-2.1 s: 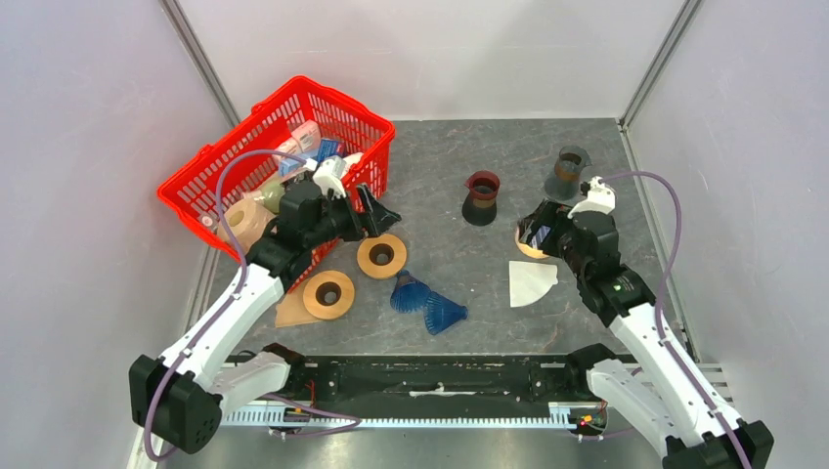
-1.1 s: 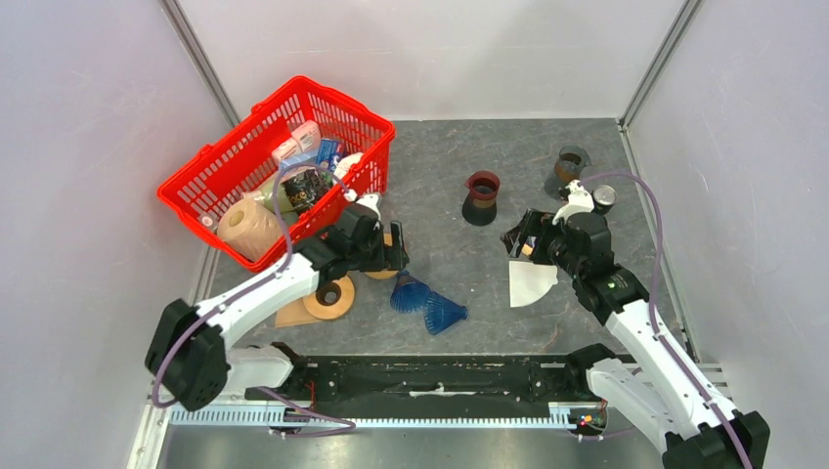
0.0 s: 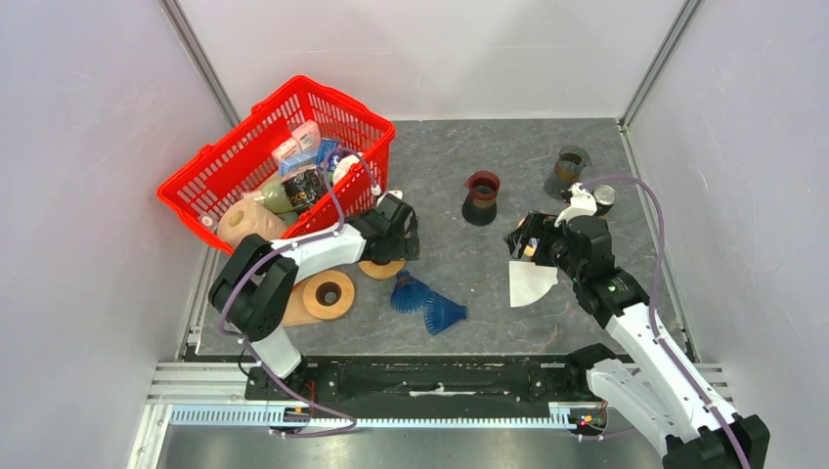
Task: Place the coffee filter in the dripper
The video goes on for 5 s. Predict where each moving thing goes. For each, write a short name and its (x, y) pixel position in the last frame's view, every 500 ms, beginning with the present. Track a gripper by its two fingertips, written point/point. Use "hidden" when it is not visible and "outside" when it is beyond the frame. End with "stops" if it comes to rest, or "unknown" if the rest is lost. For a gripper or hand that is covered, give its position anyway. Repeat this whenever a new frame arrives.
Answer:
wooden ring holder: (381, 255) (381, 255) (386, 249) (415, 211) (478, 164) (484, 173) (483, 178) stops
robot's left gripper: (382, 255)/(413, 254) (382, 256)/(410, 257) (393, 256)/(408, 257) (426, 208)/(442, 212) (490, 172)/(501, 181) (496, 176)/(506, 185) (492, 188)/(502, 198) (492, 185)/(503, 196) (493, 177)/(512, 197) (447, 169)/(476, 188) (378, 236)/(411, 242)
robot's right gripper: (507, 236)/(539, 240) (506, 237)/(538, 241) (507, 237)/(539, 241) (515, 234)/(548, 239) (530, 230)/(564, 239) (532, 231)/(566, 240) (531, 231)/(566, 240) (532, 231)/(566, 240) (532, 232)/(567, 241) (529, 239)/(563, 248) (496, 256)/(530, 257)

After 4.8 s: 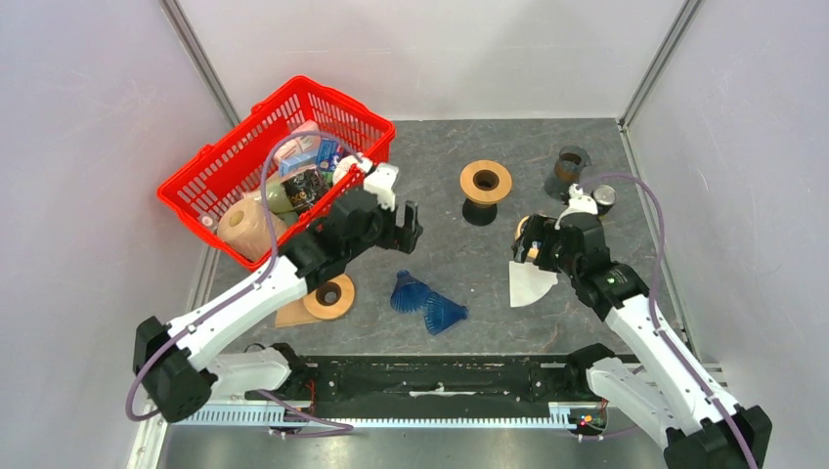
blue ribbed dripper: (444, 312) (444, 312) (444, 312) (447, 305) (464, 265) (480, 225) (492, 172) (491, 161) stops
robot's left gripper: (389, 217)/(421, 228) (368, 263)/(399, 266) (361, 273)/(392, 273) (353, 271)/(385, 270) (351, 269)/(382, 267) (354, 264)/(385, 263) (361, 265)/(392, 265) (366, 267)/(397, 267) stops
robot's right gripper: (514, 245)/(547, 251) (459, 276)/(492, 269) (425, 301)/(454, 288) (443, 307)/(457, 300) (461, 296)/(461, 296) (498, 235)/(498, 235) (513, 163)/(513, 163) (506, 161)/(506, 161) (503, 165)/(503, 165) (502, 170)/(502, 170) (505, 172)/(505, 172)

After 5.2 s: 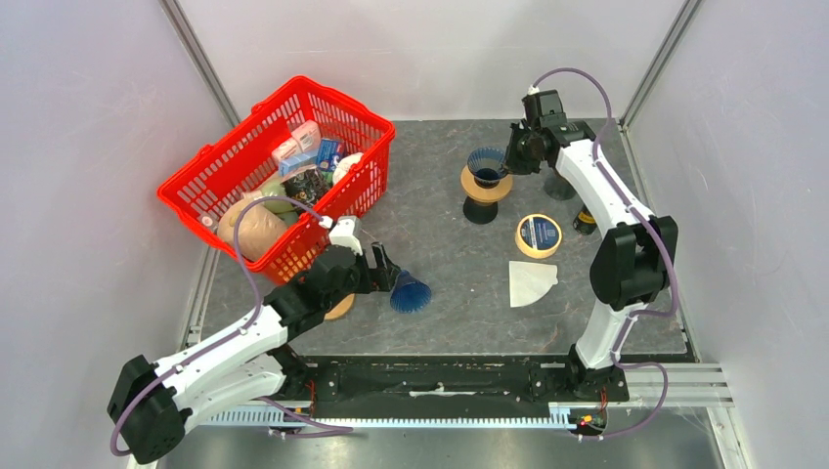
robot's left gripper: (367, 268)/(398, 268) (366, 267)/(397, 267) (365, 267)/(396, 266) (365, 266)/(396, 265) (367, 260)/(398, 260) (371, 259)/(401, 259) (371, 259)/(402, 259) (380, 261)/(410, 263) stops
robot's right gripper: (506, 172)/(506, 172) (506, 176)/(506, 176) (506, 177)/(506, 177) (505, 172)/(505, 172) (506, 172)/(508, 172) (504, 165)/(514, 167) (498, 153)/(533, 161) (541, 235)/(575, 253) (537, 273)/(562, 295) (539, 276)/(551, 287) (547, 282)/(547, 282)

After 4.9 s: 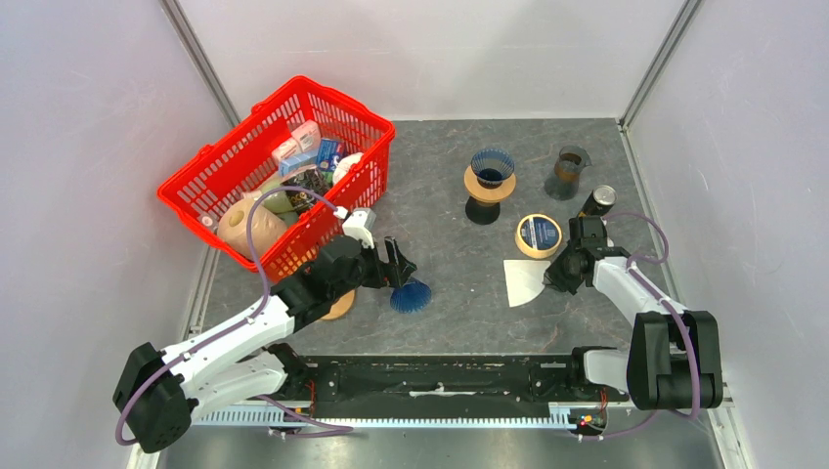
white paper coffee filter: (526, 280) (525, 279) (514, 277) (502, 275) (499, 275) (497, 272) (496, 268) (496, 268) (499, 269) (504, 252) (466, 262)
robot's left gripper: (385, 263)/(414, 266) (385, 263)/(414, 265) (399, 263)/(427, 267) (442, 251)/(464, 255) (471, 279)/(478, 280) (478, 283)/(480, 283) (483, 280)/(484, 280) (483, 280)/(484, 280) (483, 279)/(485, 279) (461, 273)/(476, 275) (414, 223)/(439, 225)
robot's right gripper: (546, 282)/(546, 282) (545, 275)/(545, 275) (524, 258)/(524, 258) (516, 263)/(528, 270) (509, 269)/(524, 277) (501, 264)/(514, 272) (495, 267)/(506, 273) (498, 269)/(504, 273) (485, 277)/(492, 280) (500, 261)/(500, 261) (473, 273)/(473, 273)

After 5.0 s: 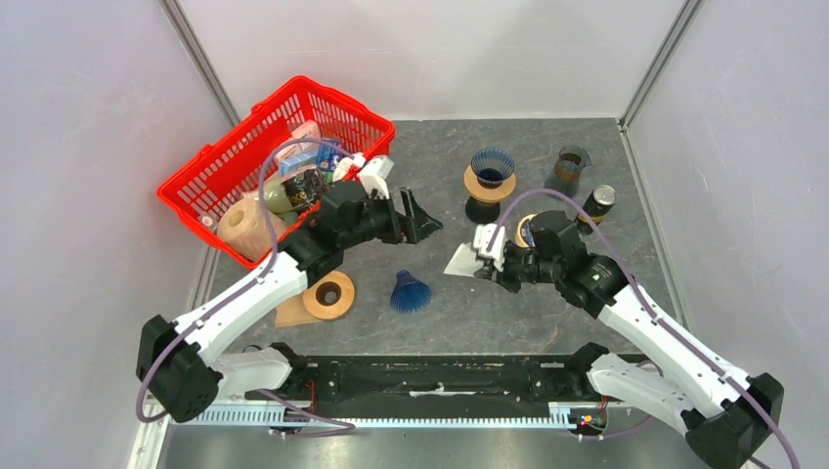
white paper coffee filter: (466, 262) hidden hidden hidden (456, 241) (454, 245) (448, 249) (431, 233) (435, 220) stops
robot's left gripper: (416, 223)/(441, 225) (417, 241)/(440, 244) (433, 263)/(451, 269) (432, 263)/(451, 267) (458, 264)/(464, 266) (450, 256)/(450, 256) (447, 244)/(447, 244) (426, 222)/(426, 222) (421, 205)/(421, 205) stops
robot's right gripper: (474, 273)/(474, 273) (458, 272)/(458, 272) (464, 272)/(464, 272) (464, 272)/(464, 272) (467, 271)/(467, 271) (472, 266)/(472, 266) (476, 268)/(469, 261) (462, 239)/(459, 195) (450, 221)/(486, 219) (439, 209)/(467, 215) (451, 210)/(452, 210)

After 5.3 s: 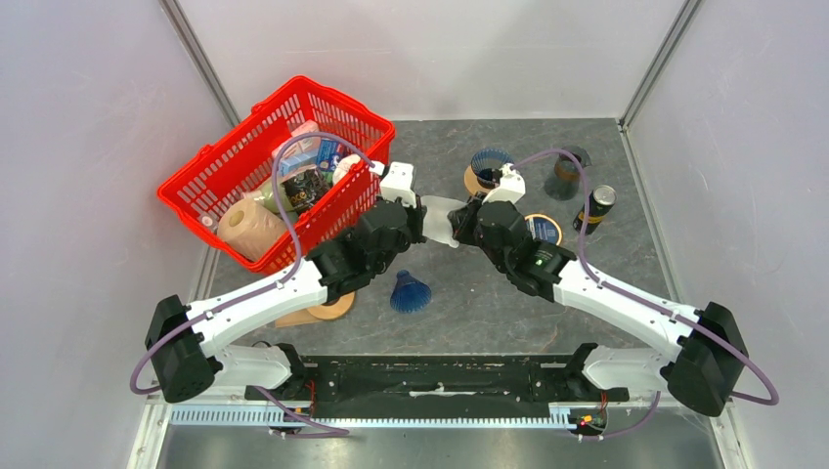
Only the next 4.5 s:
white paper coffee filter: (442, 220) (464, 203) (501, 152) (496, 153) (492, 155) (495, 157) (501, 157) (501, 158) (497, 158) (492, 159)
robot's left gripper: (424, 207)/(424, 207) (416, 207)/(447, 216) (388, 217)/(420, 223) (373, 237)/(407, 240) stops
robot's right gripper: (453, 213)/(453, 213) (466, 196)/(466, 196) (510, 152)/(510, 152) (503, 156)/(503, 156) (499, 164)/(503, 165) (498, 155)/(514, 159) (513, 138)/(524, 140) (494, 156)/(500, 157) (491, 160)/(497, 161) (491, 170)/(496, 170)

